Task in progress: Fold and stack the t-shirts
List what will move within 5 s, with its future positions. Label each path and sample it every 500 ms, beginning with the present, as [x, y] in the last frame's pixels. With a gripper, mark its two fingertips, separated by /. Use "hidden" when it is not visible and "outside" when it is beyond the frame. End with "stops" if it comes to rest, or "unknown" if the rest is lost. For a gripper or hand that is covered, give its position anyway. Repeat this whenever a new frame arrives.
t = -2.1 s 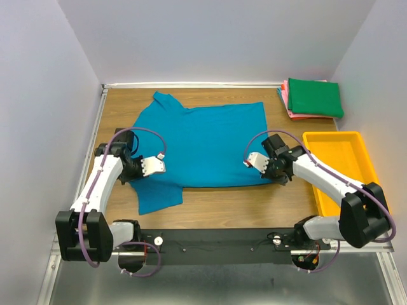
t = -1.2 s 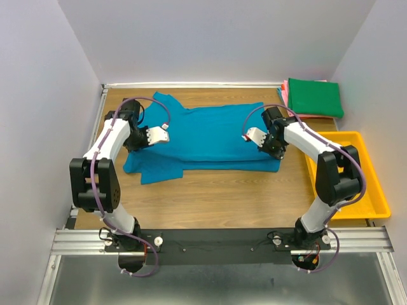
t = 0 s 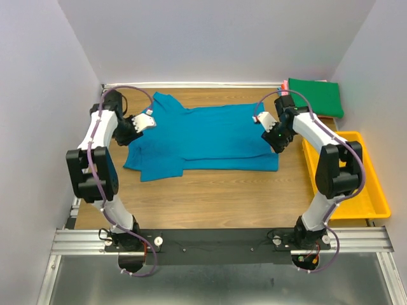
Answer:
robot's left gripper: [126, 138]/[129, 145] [122, 148]/[127, 154] [127, 154]/[135, 160] [130, 157]/[135, 161] [131, 159]/[131, 159] [128, 168]/[128, 168] [130, 161]/[133, 165] [148, 182]/[150, 187] [148, 178]/[148, 178] [160, 131]/[160, 131] [160, 123]/[160, 123]
robot's right gripper: [276, 153]/[281, 146] [278, 159]/[285, 156] [273, 164]/[281, 163] [274, 166]/[277, 166] [277, 166]/[277, 166] [280, 166]/[280, 166] [277, 162]/[283, 160] [277, 156]/[281, 155] [276, 156]/[281, 155] [276, 157]/[280, 156] [276, 160]/[280, 159]

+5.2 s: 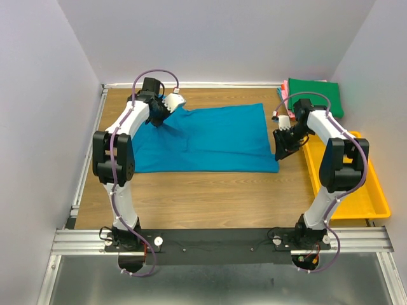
teal t-shirt: [199, 139] [199, 139] [200, 143] [200, 147] stops
robot's left gripper: [160, 123]/[160, 124] [140, 138]/[145, 142] [136, 165]/[139, 168] [134, 161]/[139, 166] [142, 104]/[149, 109] [148, 102]/[156, 105] [150, 111]/[157, 113] [150, 112]/[155, 114] [153, 111]/[153, 111] [154, 106]/[154, 106] [151, 103]/[154, 104]
robot's right gripper: [276, 160]/[280, 159] [264, 160]/[267, 159] [263, 165]/[266, 164] [265, 164]/[271, 161] [258, 119]/[266, 115] [256, 114]/[265, 110] [256, 115]/[262, 112] [257, 114]/[257, 114] stops

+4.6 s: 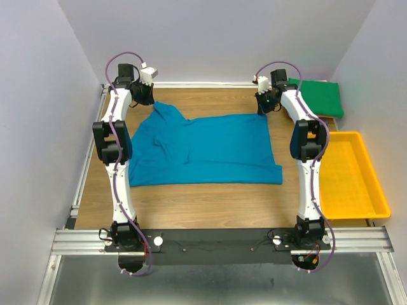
robot's left gripper: [153, 103]/[153, 103] [150, 104]/[154, 105] [151, 112]/[154, 113] [156, 112]/[156, 112] [152, 107]/[152, 107] [151, 108]/[151, 108] [144, 118]/[144, 118] [146, 142]/[146, 142] [145, 134]/[145, 134] [144, 138]/[144, 138] [142, 146]/[146, 149]
robot's right gripper: [258, 114]/[258, 114] [258, 114]/[258, 114] [258, 114]/[258, 114] [258, 114]/[258, 114] [260, 113]/[260, 113] [263, 108]/[263, 108] [266, 119]/[266, 119] [266, 135]/[266, 135] [265, 128]/[265, 128] [267, 127]/[267, 127] [265, 137]/[270, 134]

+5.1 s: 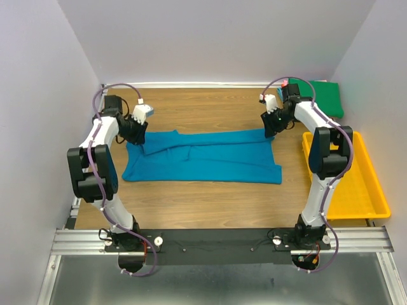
robot's left gripper: [140, 139]/[144, 142] [140, 132]/[144, 135] [143, 135]/[143, 135] [143, 136]/[143, 136] [147, 161]/[147, 161] [153, 177]/[153, 178] [162, 155]/[163, 159] [183, 157]/[185, 161] [185, 163]/[185, 163] [186, 160]/[187, 162] [166, 160]/[167, 161]
robot's right gripper: [266, 137]/[271, 133] [265, 133]/[268, 131] [264, 139]/[267, 137] [267, 143]/[267, 143] [268, 146]/[268, 146] [269, 146]/[269, 146] [269, 144]/[271, 142] [268, 145]/[269, 144] stops

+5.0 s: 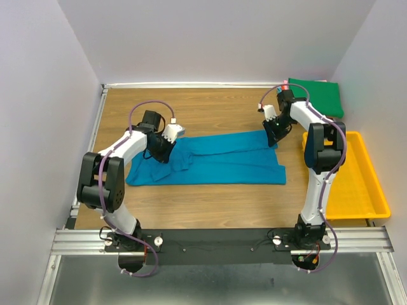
teal t-shirt: [206, 159] [205, 156] [210, 150] [209, 150] [206, 148] [202, 144] stops
robot's left gripper: [166, 160]/[167, 161] [169, 132]/[169, 132] [167, 115]/[169, 116] [179, 143]/[180, 144] [189, 124]/[191, 126] [181, 138]/[184, 141] [180, 170]/[180, 170] [185, 184]/[185, 184] [190, 190]/[191, 195] [193, 205]/[192, 211] [189, 209]/[189, 209]
robot's right gripper: [269, 146]/[270, 146] [272, 173]/[272, 172] [255, 164]/[256, 163] [251, 173]/[252, 172] [228, 190]/[230, 189] [223, 168]/[224, 166] [223, 177]/[224, 176] [221, 186]/[223, 185] [221, 175]/[223, 173] [234, 172]/[235, 171] [234, 172]/[236, 171]

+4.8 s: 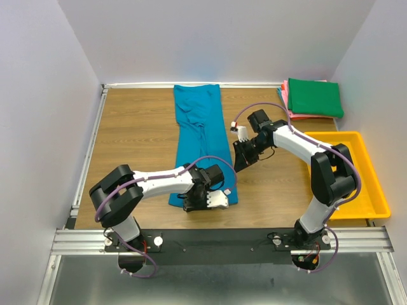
robot's left gripper: [189, 207]/[189, 211] [189, 208]/[189, 208] [195, 203]/[195, 203] [201, 201]/[201, 201] [203, 202]/[202, 208] [181, 152]/[185, 161] [158, 148]/[164, 153] stops
robot's right gripper: [234, 172]/[236, 171] [234, 172]/[236, 171] [235, 173]/[236, 172] [235, 173]/[236, 173] [235, 173]/[236, 173] [224, 186]/[225, 185] [217, 213]/[218, 210] [219, 209]/[219, 207] [217, 208]/[218, 206] [215, 206]/[216, 203] [216, 205]/[217, 202]

